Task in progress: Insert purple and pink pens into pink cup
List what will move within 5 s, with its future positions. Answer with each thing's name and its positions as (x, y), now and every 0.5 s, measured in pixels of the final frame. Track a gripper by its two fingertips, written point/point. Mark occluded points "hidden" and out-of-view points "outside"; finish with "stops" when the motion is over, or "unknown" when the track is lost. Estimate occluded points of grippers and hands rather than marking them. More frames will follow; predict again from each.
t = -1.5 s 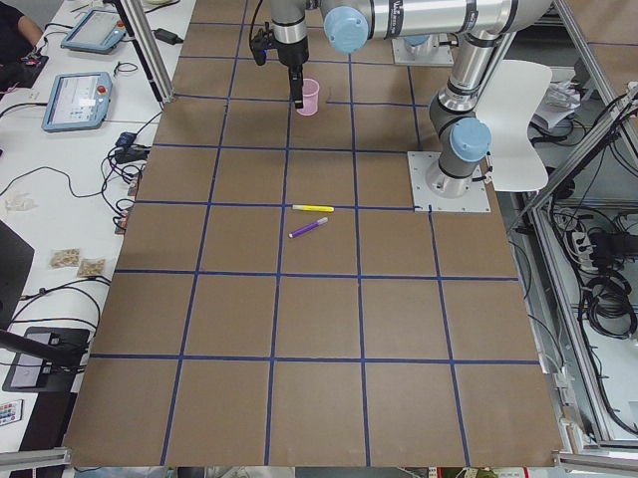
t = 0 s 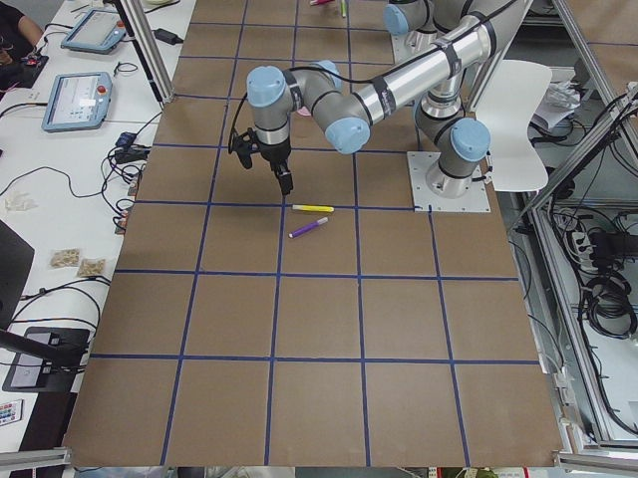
purple pen: (308, 227) (308, 227) (308, 227) (308, 227) (308, 227) (307, 227) (304, 226) (300, 225) (295, 221) (287, 208) (279, 195)
pink pen: (323, 1) (323, 1) (323, 1) (323, 1) hidden (300, 7) (304, 29) (308, 50) (311, 67) (312, 75) (313, 83)
robot's left gripper: (286, 193)/(276, 171) (290, 238)/(277, 216) (297, 249)/(282, 229) (295, 242)/(280, 223) (295, 242)/(283, 226) (295, 241)/(286, 228) (293, 236)/(291, 232) (283, 237)/(281, 233) (279, 236)/(276, 232) (276, 233)/(274, 229) (259, 204)/(257, 200)
robot's right gripper: outside (335, 2)/outside (334, 1)/outside outside outside (307, 5)/(305, 2) (304, 20)/(303, 17) (317, 53)/(318, 50) (325, 70)/(327, 68) (326, 78)/(329, 76) (324, 80)/(326, 78)

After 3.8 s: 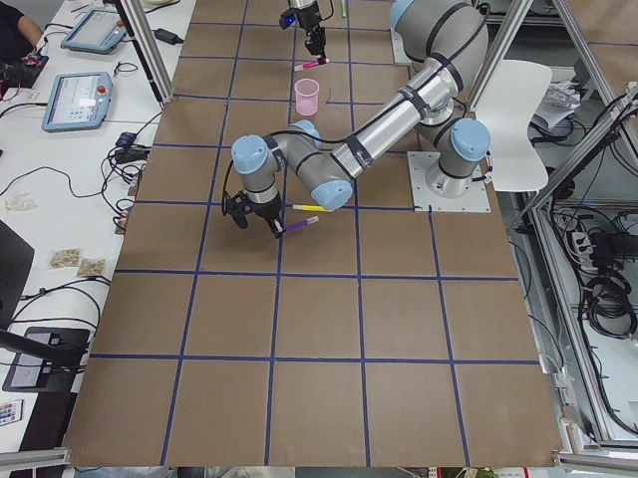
purple pen: (298, 225) (290, 212) (282, 199) (276, 173) (271, 136) (271, 104) (279, 81) (286, 81) (292, 81) (299, 82) (301, 87)
pink pen: (311, 65) (312, 72) (313, 80) (312, 87) (309, 93) stops
robot's left gripper: (279, 237)/(277, 232) (278, 235)/(275, 230) (265, 216)/(263, 212) (250, 183)/(249, 179) (246, 145)/(245, 141) (251, 100)/(250, 97) (262, 79)/(261, 76) (273, 76)/(271, 73) (279, 73)/(277, 70) (282, 79)/(280, 76) (286, 85)/(284, 82)
robot's right gripper: (324, 66)/(326, 64) (326, 76)/(329, 74) (325, 80)/(327, 78) (318, 80)/(325, 74) (297, 52)/(306, 42) (297, 8)/outside (299, 1)/outside stops

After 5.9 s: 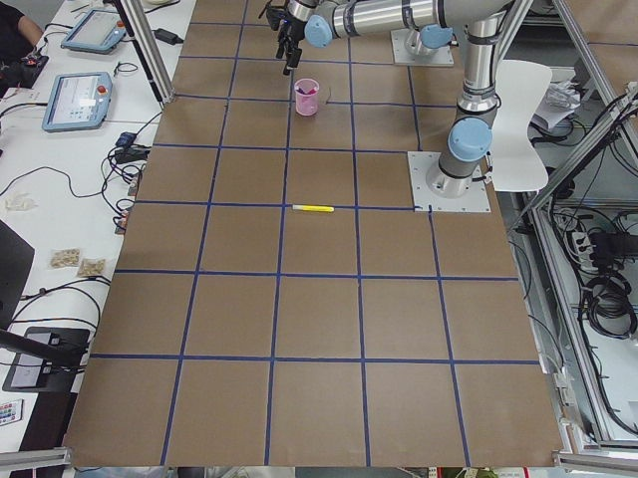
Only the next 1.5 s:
robot's left gripper: (286, 76)/(279, 60) (277, 88)/(275, 70) (288, 103)/(288, 84) (300, 100)/(301, 80)
robot's right gripper: (295, 3)/outside outside outside outside

